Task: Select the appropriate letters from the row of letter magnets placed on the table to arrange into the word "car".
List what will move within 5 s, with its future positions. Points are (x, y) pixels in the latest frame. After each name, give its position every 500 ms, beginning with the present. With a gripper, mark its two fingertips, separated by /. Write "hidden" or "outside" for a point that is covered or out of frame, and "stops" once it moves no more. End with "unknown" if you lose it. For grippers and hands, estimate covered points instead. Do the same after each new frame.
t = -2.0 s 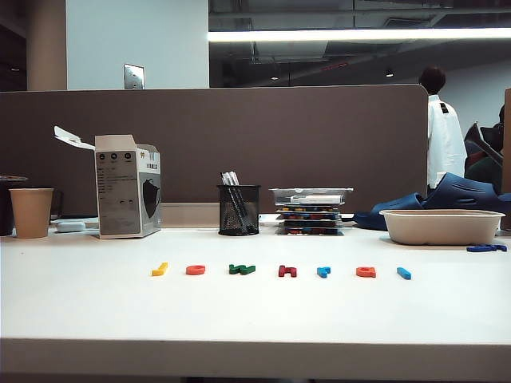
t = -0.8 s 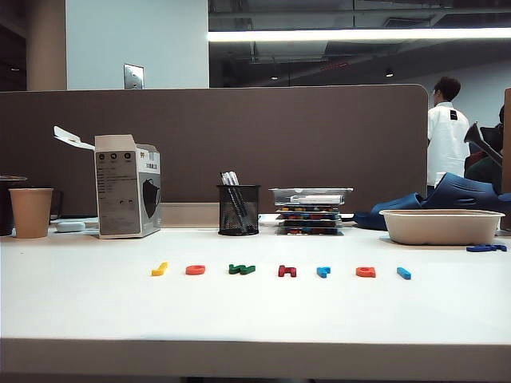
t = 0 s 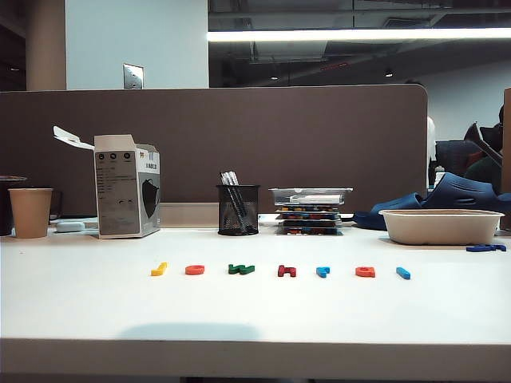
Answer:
robot's right gripper: outside outside (433, 54)/(433, 55) (306, 128)/(306, 128) (240, 200)/(240, 200) (209, 219)/(209, 219) (191, 237)/(191, 238) (193, 258)/(193, 258) (196, 267)/(196, 267) (197, 267)/(197, 267) (185, 277)/(186, 277)

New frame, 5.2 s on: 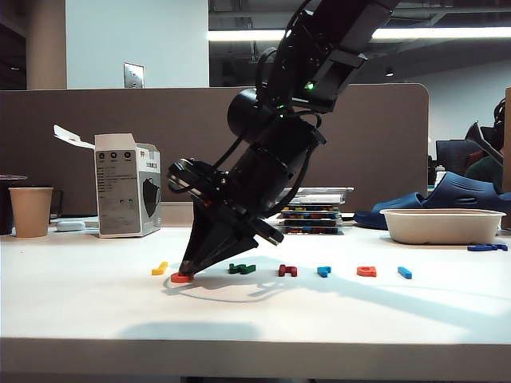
red letter c magnet: (182, 278) (194, 284) stops
red letter a magnet: (366, 272) (366, 272) (366, 272) (366, 272) (366, 272) (366, 272) (366, 272) (369, 272) (368, 274) (334, 279) (300, 283)
robot's right gripper: (181, 280)/(181, 280) (196, 269)/(197, 269) (201, 257)/(201, 257) (286, 209)/(287, 209) (351, 221)/(351, 222) (362, 252)/(362, 252) (364, 264)/(365, 265) (363, 268)/(363, 268) (367, 275)/(367, 275) (330, 277)/(330, 277) (284, 278)/(284, 278)

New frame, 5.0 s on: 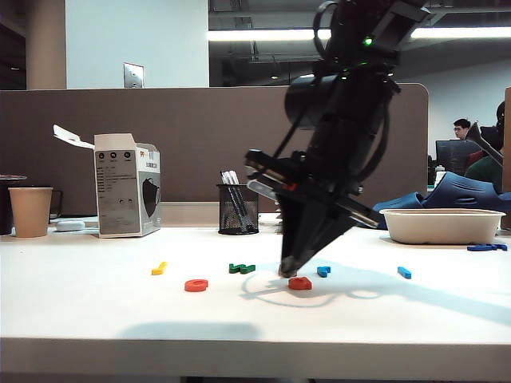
red letter a magnet: (300, 283) (300, 283) (300, 283) (300, 283) (300, 283) (300, 283) (300, 283) (300, 283) (301, 284) (284, 285) (258, 286)
robot's right gripper: (284, 278)/(284, 278) (261, 275)/(262, 275) (290, 263)/(290, 264) (302, 266)/(302, 266) (299, 274)/(299, 274) (299, 275)/(299, 275) (299, 275)/(299, 275) (303, 283)/(303, 283) (298, 286)/(298, 286) (284, 290)/(285, 290) (258, 290)/(258, 290)

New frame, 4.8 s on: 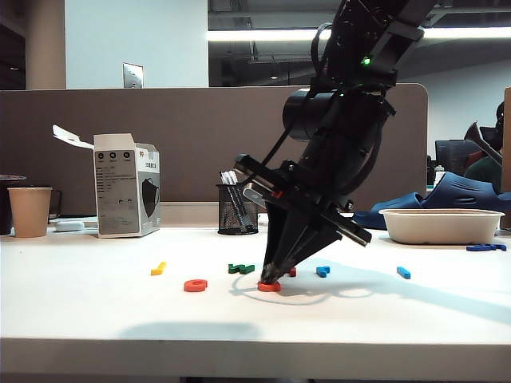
red letter a magnet: (269, 286) (250, 285) (245, 284) (242, 282) stops
robot's right gripper: (267, 289)/(267, 289) (241, 292)/(241, 292) (241, 283)/(242, 284) (240, 278)/(240, 278) (240, 279)/(240, 279) (240, 281)/(240, 281) (243, 283)/(243, 284) (244, 284)/(244, 284) (247, 242)/(247, 242) (307, 255)/(322, 257) (315, 276)/(330, 276)

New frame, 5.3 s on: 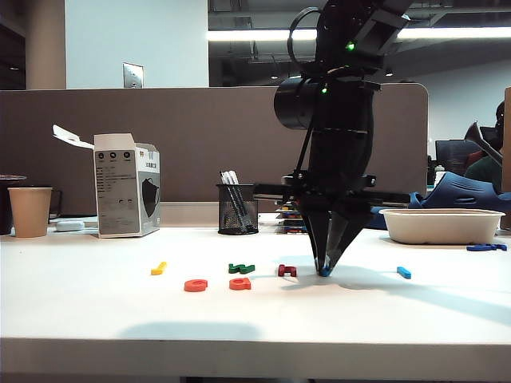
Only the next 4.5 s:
blue letter r magnet: (325, 271) (318, 242) (301, 235) (284, 266) (285, 285) (277, 288) stops
robot's right gripper: (321, 276)/(327, 277) (326, 235)/(328, 235) (287, 236)/(290, 236) (281, 267)/(283, 267) (283, 292)/(286, 293) (275, 296)/(277, 297) (278, 296)/(280, 296) (277, 296)/(283, 297) (278, 296)/(290, 297) (274, 291)/(286, 293)

